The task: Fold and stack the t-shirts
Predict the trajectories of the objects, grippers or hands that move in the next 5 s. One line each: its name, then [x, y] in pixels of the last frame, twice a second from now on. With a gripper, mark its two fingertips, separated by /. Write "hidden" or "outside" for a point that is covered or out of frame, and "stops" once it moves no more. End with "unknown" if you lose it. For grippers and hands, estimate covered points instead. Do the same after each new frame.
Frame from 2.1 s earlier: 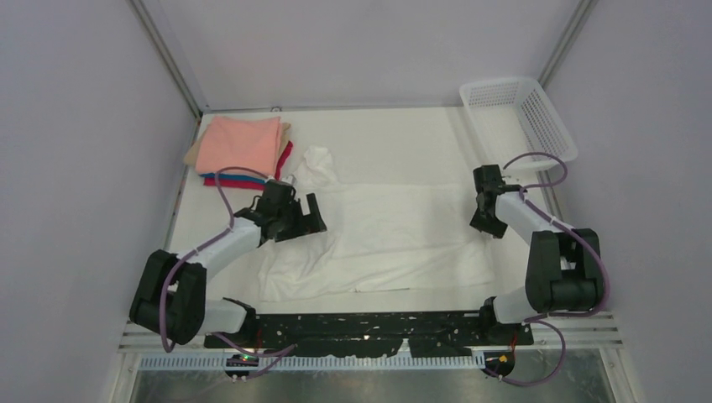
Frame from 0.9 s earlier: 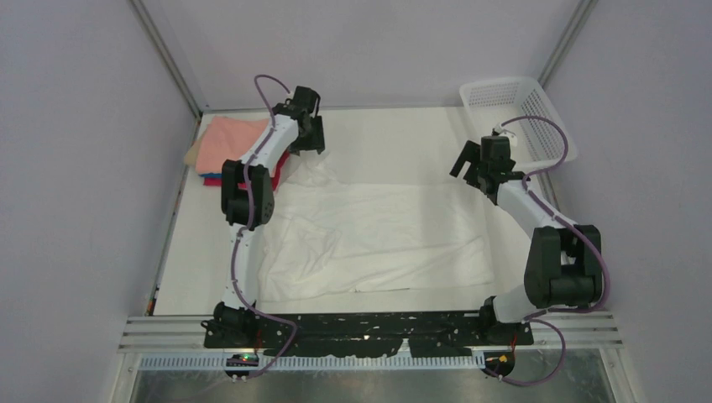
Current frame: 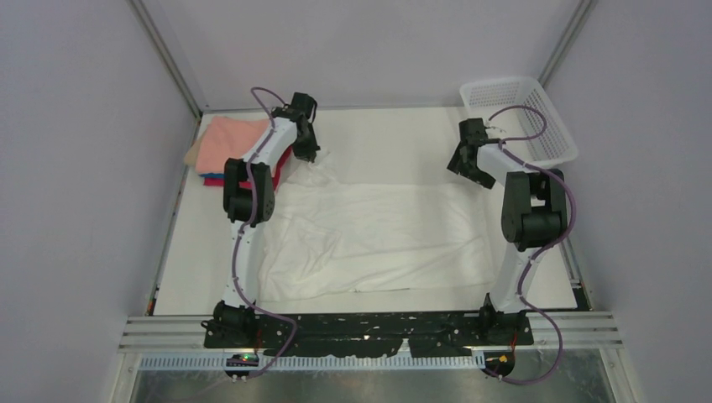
white t-shirt with brush-stroke print: [375, 237] [375, 237] [375, 237] [375, 237] [375, 242] [375, 247] [375, 253] stops
robot's left gripper: [313, 159]/[313, 159] [310, 161]/[310, 161] [308, 160]/[308, 160] [307, 163]/[307, 163] [305, 190]/[305, 190] [294, 211]/[294, 211] [288, 251]/[288, 251] [281, 284]/[296, 277] [278, 258]/[307, 251] [288, 233]/[318, 227] [291, 244]/[303, 241]
robot's right gripper: [459, 173]/[485, 185] [459, 179]/[483, 190] [468, 185]/[477, 189] [473, 186]/[473, 186] [476, 190]/[476, 190] [480, 193]/[480, 193] [477, 200]/[477, 200] [476, 216]/[490, 221] [452, 201]/[481, 212] [422, 215]/[447, 222] [423, 217]/[448, 223]

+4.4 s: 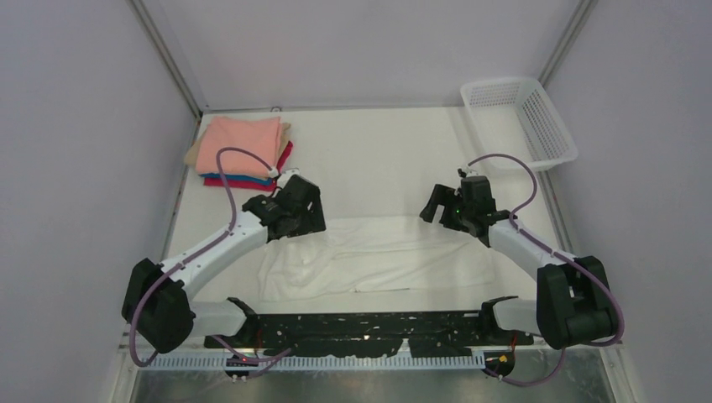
robot's left gripper: [288, 231]/[318, 225] [291, 243]/[305, 240] [295, 243]/[295, 243] [295, 258]/[295, 258] [302, 274]/[303, 274] [319, 278]/[322, 278] [339, 277]/[344, 276] [335, 265]/[363, 266] [302, 257]/[332, 254] [299, 281]/[329, 279] [291, 266]/[321, 266]

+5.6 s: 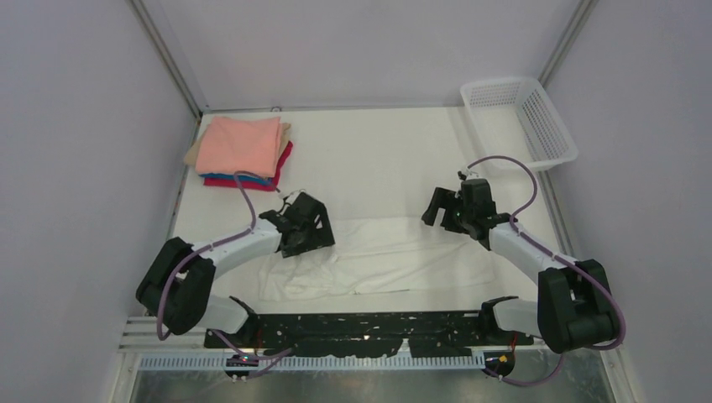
white t-shirt with brush-stroke print: [376, 257] [396, 247] [410, 235] [414, 232] [416, 232] [409, 221] [384, 218] [380, 220] stops
robot's left gripper: [301, 251]/[330, 242] [329, 214]/[355, 204] [361, 169]/[386, 161] [352, 160]/[378, 152] [347, 199]/[374, 192] [349, 180]/[375, 170] [348, 158]/[369, 144] [349, 148]/[371, 136] [309, 147]/[337, 140] [295, 208]/[321, 198] [305, 209]/[329, 199]
robot's right gripper: [423, 218]/[449, 224] [428, 220]/[455, 226] [441, 207]/[469, 215] [442, 217]/[468, 227] [439, 226]/[465, 237] [424, 231]/[448, 239] [385, 258]/[410, 260] [383, 245]/[412, 243] [360, 197]/[389, 196] [352, 194]/[380, 196] [352, 180]/[378, 183]

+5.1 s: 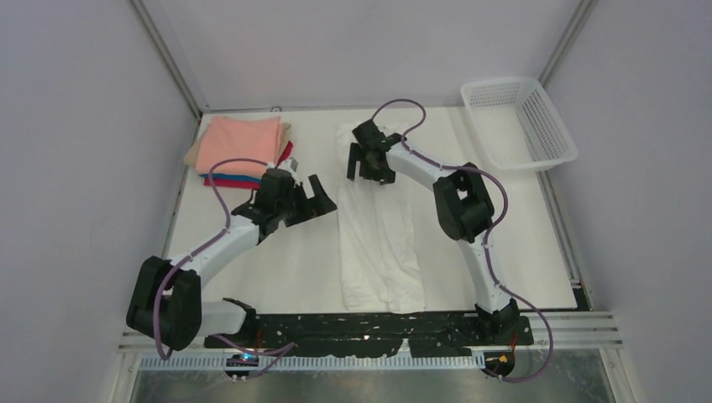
white t-shirt with brush-stroke print: [377, 217] [377, 217] [377, 217] [376, 218] [375, 220] [374, 216] [373, 200] [373, 185] [373, 182] stops
robot's left gripper: [311, 215]/[336, 206] [326, 291]/[353, 294] [340, 302]/[359, 304] [347, 307]/[347, 307] [347, 308]/[347, 308] [346, 303]/[346, 303] [343, 249]/[343, 249] [343, 195]/[343, 195] [346, 182]/[346, 182] [344, 178]/[347, 178] [312, 171]/[341, 166]
robot's right gripper: [352, 179]/[379, 182] [392, 205]/[421, 207] [412, 285]/[438, 286] [414, 309]/[436, 311] [409, 310]/[421, 312] [412, 306]/[413, 306] [402, 251]/[402, 252] [395, 191]/[396, 191] [398, 173]/[399, 174] [398, 176]/[399, 177] [393, 164]/[417, 171]

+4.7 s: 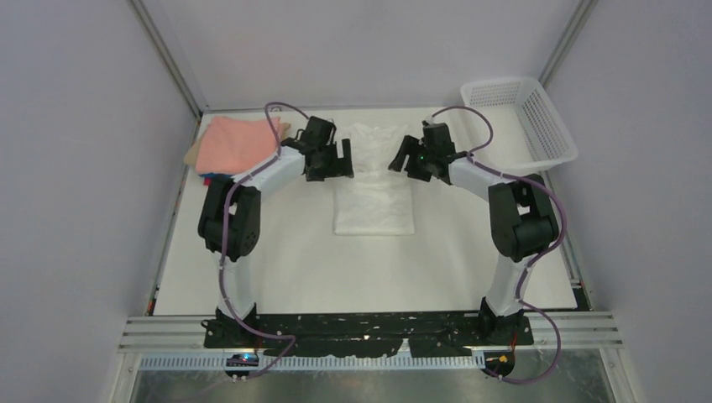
white t-shirt with brush-stroke print: [373, 179] [373, 179] [373, 179] [373, 179] [373, 179] [369, 190] [368, 216] [368, 225] [368, 223] [369, 220] [369, 217]
robot's left gripper: [327, 178]/[353, 174] [308, 194]/[336, 189] [324, 229]/[340, 224] [342, 232]/[342, 232] [342, 232]/[342, 232] [337, 233]/[337, 233] [326, 249]/[326, 249] [317, 245]/[317, 245] [320, 209]/[320, 209] [328, 185]/[328, 185] [340, 178]/[340, 178]
robot's right gripper: [390, 167]/[408, 174] [383, 179]/[407, 183] [400, 218]/[426, 223] [405, 221]/[431, 228] [407, 228]/[419, 232] [407, 233]/[407, 233] [410, 251]/[411, 251] [415, 247]/[415, 247] [417, 214]/[417, 214] [417, 198]/[417, 198] [417, 191]/[417, 191]

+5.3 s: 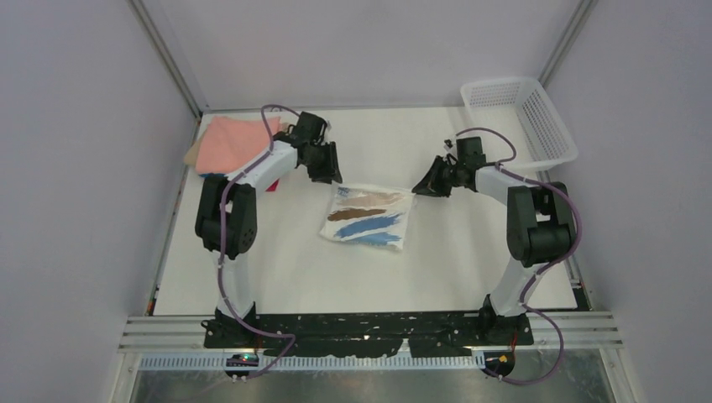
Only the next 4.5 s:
white t-shirt with brush-stroke print: [368, 216] [368, 215] [367, 216] [368, 220] [369, 224] [369, 225] [369, 225] [361, 217] [325, 193] [288, 169]
robot's left gripper: [334, 181]/[341, 179] [322, 177]/[349, 172] [340, 234]/[364, 230] [346, 248]/[369, 245] [318, 232]/[347, 227] [317, 220]/[343, 214] [333, 224]/[347, 220] [342, 217]/[342, 217] [307, 171]/[307, 171] [267, 126]/[267, 126]
robot's right gripper: [414, 190]/[415, 191] [407, 172]/[428, 182] [379, 221]/[396, 231] [391, 213]/[410, 221] [385, 219]/[401, 221] [422, 205]/[447, 210] [432, 208]/[459, 213] stops

